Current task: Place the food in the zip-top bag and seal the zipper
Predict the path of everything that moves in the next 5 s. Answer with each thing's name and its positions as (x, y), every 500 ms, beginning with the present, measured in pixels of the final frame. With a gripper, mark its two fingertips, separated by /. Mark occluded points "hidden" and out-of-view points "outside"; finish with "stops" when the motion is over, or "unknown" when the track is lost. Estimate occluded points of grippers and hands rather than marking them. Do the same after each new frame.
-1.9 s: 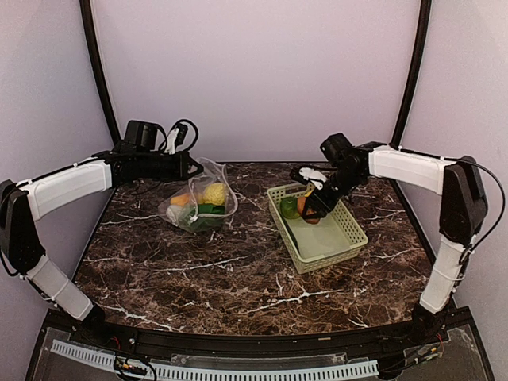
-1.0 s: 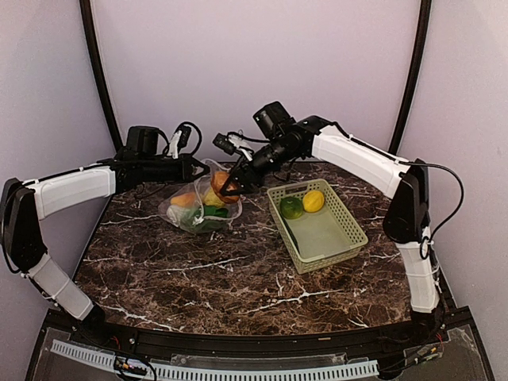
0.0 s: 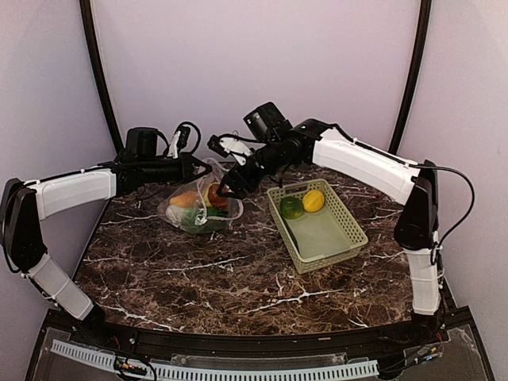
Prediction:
clear zip-top bag: (202, 200) (203, 200) (210, 190) (210, 172) (199, 165) (191, 179) (213, 206) (213, 205) (212, 203) (215, 200) (218, 197)
brown potato: (217, 196) (214, 200) (216, 187) (213, 176) (207, 170) (203, 184) (224, 209) (222, 207) (221, 205) (220, 200) (218, 195)
green cucumber: (289, 233) (289, 233) (289, 233) (289, 233) (289, 233) (289, 233) (289, 233) (287, 233) (289, 233) (295, 200) (290, 145)
orange mango: (184, 199) (184, 199) (191, 200) (196, 196) hidden (208, 203) (209, 216) (207, 214) (206, 213) (191, 213) (192, 210)
pale yellow bumpy vegetable: (212, 196) (210, 198) hidden hidden hidden (202, 203) hidden hidden hidden hidden hidden
green and white bok choy: (197, 217) (197, 217) (206, 212) (204, 199) (197, 191) (184, 202) (202, 231) (202, 229) (202, 228) (203, 224) (205, 220)
robot's left gripper: (211, 170)/(211, 170) (211, 170)/(211, 170) (209, 171)/(209, 171) (199, 135)/(200, 135) (184, 136)/(184, 136) (186, 134)/(187, 134) (217, 172)/(217, 172) (216, 170)/(217, 170) (215, 169)/(216, 168) (219, 161)/(219, 161) (222, 154)/(222, 154)
robot's right gripper: (219, 195)/(232, 178) (234, 203)/(242, 194) (235, 172)/(236, 172) (234, 165)/(235, 165) (233, 141)/(238, 133) (297, 187)/(303, 184) (290, 216)/(295, 215) (279, 223)/(287, 222) (281, 230)/(286, 229) (292, 194)/(296, 193) (288, 138)/(290, 137)

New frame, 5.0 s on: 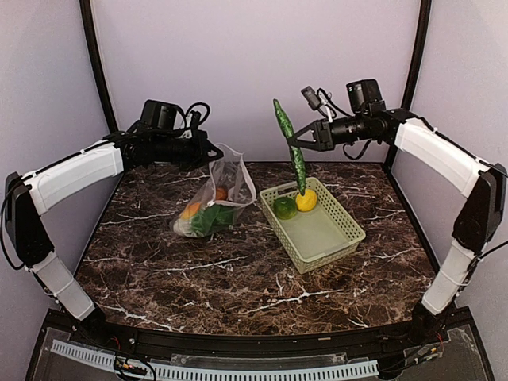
green cucumber: (292, 146) (260, 130) (242, 133) (248, 135) (229, 154) (227, 169) (229, 171) (230, 173) (231, 174) (232, 167) (226, 156)
robot's right gripper: (289, 142)/(291, 141) (258, 125)/(259, 124) (240, 129)/(240, 128) (245, 131)/(246, 130) (219, 142)/(226, 138) (243, 135)/(248, 128) (239, 133)/(242, 129) (232, 135)/(232, 133) (228, 139)/(228, 137) (233, 127)/(233, 126) (229, 112)/(229, 110)

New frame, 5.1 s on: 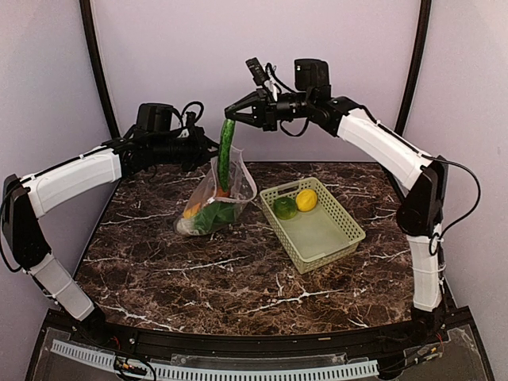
brown potato: (221, 193) (222, 195) (225, 194) (228, 196) stops
green cucumber: (225, 155) (226, 187) (224, 210) (224, 213) stops
green-yellow round fruit: (285, 207) (285, 207) (285, 207) (285, 207) (285, 207) (285, 207) (286, 207) (288, 194) (291, 172) (259, 170) (239, 175)
green and white bok choy: (207, 217) (212, 217) (213, 218) (215, 221) stops
robot's left gripper: (224, 151)/(224, 150) (222, 147)/(223, 147) (220, 152)/(221, 152) (218, 159)/(218, 159) (212, 163)/(213, 163) (211, 165)/(211, 165) (211, 167)/(211, 167) (211, 168)/(211, 167) (211, 168)/(211, 168) (222, 165)/(222, 165) (230, 157)/(230, 157)
robot's right gripper: (227, 115)/(227, 113) (225, 151)/(223, 140) (255, 156)/(256, 132) (285, 182)/(295, 165) (287, 208)/(297, 195) (283, 205)/(293, 194) (280, 210)/(291, 199) (283, 210)/(290, 203) (289, 173)/(296, 165) (258, 168)/(260, 160) (237, 179)/(240, 170)

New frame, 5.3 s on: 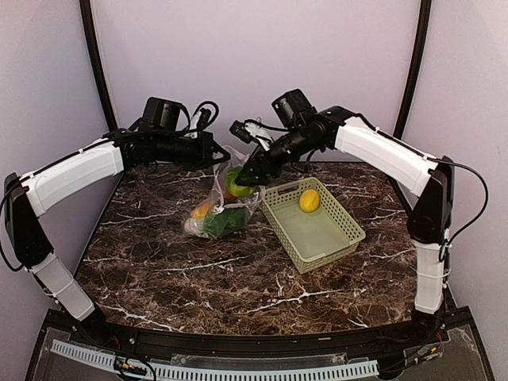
clear zip-top bag: (228, 197) (228, 197) (228, 197) (228, 197) (228, 198) (230, 194) (231, 189) (235, 192) (238, 196) stops
green cucumber: (227, 214) (228, 216) (228, 216) (228, 216) (228, 216) (230, 211) (232, 207) (237, 210) (241, 213) stops
green-yellow round fruit: (240, 182) (240, 197) (238, 198) (238, 196) (238, 196) (237, 189) (236, 184) (237, 185) (242, 188) stops
green and white bok choy: (217, 222) (217, 223) (217, 223) (217, 224) (217, 224) (221, 219) (224, 216) (228, 218) (230, 221) stops
robot's right gripper: (237, 183)/(246, 169) (235, 178)/(248, 157) (263, 190)/(273, 175) (259, 160)/(260, 160) (257, 183)/(263, 177) (257, 182)/(257, 181) (255, 168)/(257, 166) (294, 146)/(302, 139) (311, 190)/(319, 180) (317, 202)/(320, 186) (311, 210)/(309, 191)

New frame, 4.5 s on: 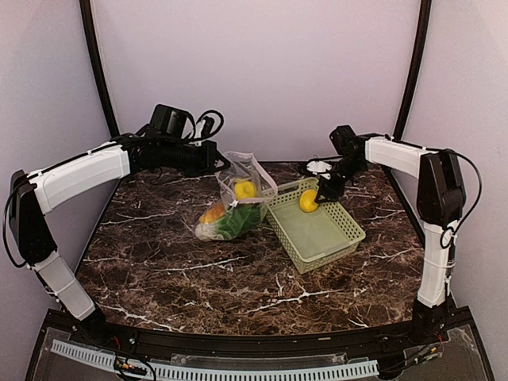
green cucumber: (241, 215) (240, 216) (240, 216) (240, 216) (240, 216) (240, 216) (240, 217) (240, 217) (240, 217) (234, 216) (229, 214)
green-yellow round fruit: (244, 190) (242, 190) (243, 190) (243, 190) (243, 190) (244, 190) (242, 190) (241, 190) (241, 189) (237, 187) (234, 186)
yellow lemon: (310, 201) (308, 201) (307, 199) (295, 158) (261, 153) (246, 165) (244, 192) (244, 194) (243, 194) (240, 195) (238, 195)
robot's left gripper: (229, 166)/(229, 166) (227, 166)/(228, 165) (227, 166)/(227, 166) (228, 166)/(228, 165) (228, 165)/(228, 164) (228, 165)/(228, 165) (228, 165)/(228, 165) (230, 165)/(230, 164) (230, 164)/(232, 163) (192, 153)/(205, 159) (185, 204)/(194, 217)
robot's right gripper: (317, 202)/(320, 186) (311, 210)/(309, 191) (310, 207)/(308, 191) (299, 167)/(300, 152) (268, 152)/(265, 143) (249, 169)/(250, 158) (251, 168)/(257, 153) (261, 175)/(266, 167) (260, 175)/(260, 175) (254, 165)/(254, 164) (254, 168)/(254, 168)

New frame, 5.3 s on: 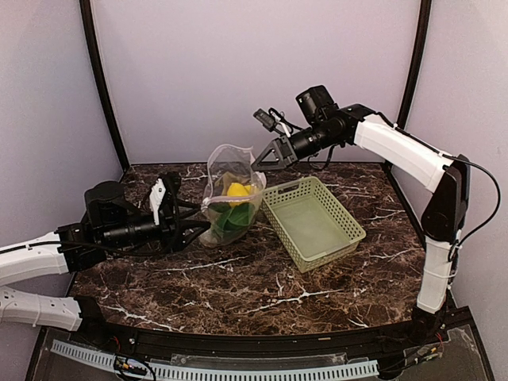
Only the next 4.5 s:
clear zip-top bag: (233, 197) (233, 197) (232, 197) (232, 198) (246, 227) (258, 261) stops
green cucumber: (229, 214) (229, 214) (229, 214) (229, 214) (242, 234) (255, 259) stops
green-yellow round fruit: (234, 186) (234, 186) (234, 186) (234, 186) (253, 210) (271, 244) (272, 252) stops
yellow lemon: (238, 195) (238, 195) (238, 195) (238, 195) (260, 227) (284, 268) (286, 274) stops
orange mango: (214, 222) (214, 222) (214, 222) (214, 222) (219, 222) (226, 225) stops
green and white bok choy: (229, 222) (229, 222) (228, 222) (228, 222) (233, 242) (238, 266) stops
robot's left gripper: (201, 208)/(210, 224) (207, 200)/(215, 213) (207, 200)/(213, 209) (208, 203)/(211, 207) (213, 176)/(214, 177) (210, 205)/(213, 210) (239, 277)/(238, 295) (254, 316)/(250, 333) (255, 304)/(255, 317) (258, 307)/(257, 321)
robot's right gripper: (254, 168)/(254, 168) (255, 168)/(255, 168) (255, 168)/(255, 168) (255, 168)/(255, 168) (275, 135)/(277, 117) (279, 177)/(268, 154) (304, 265)/(291, 244) (308, 261)/(297, 237) stops

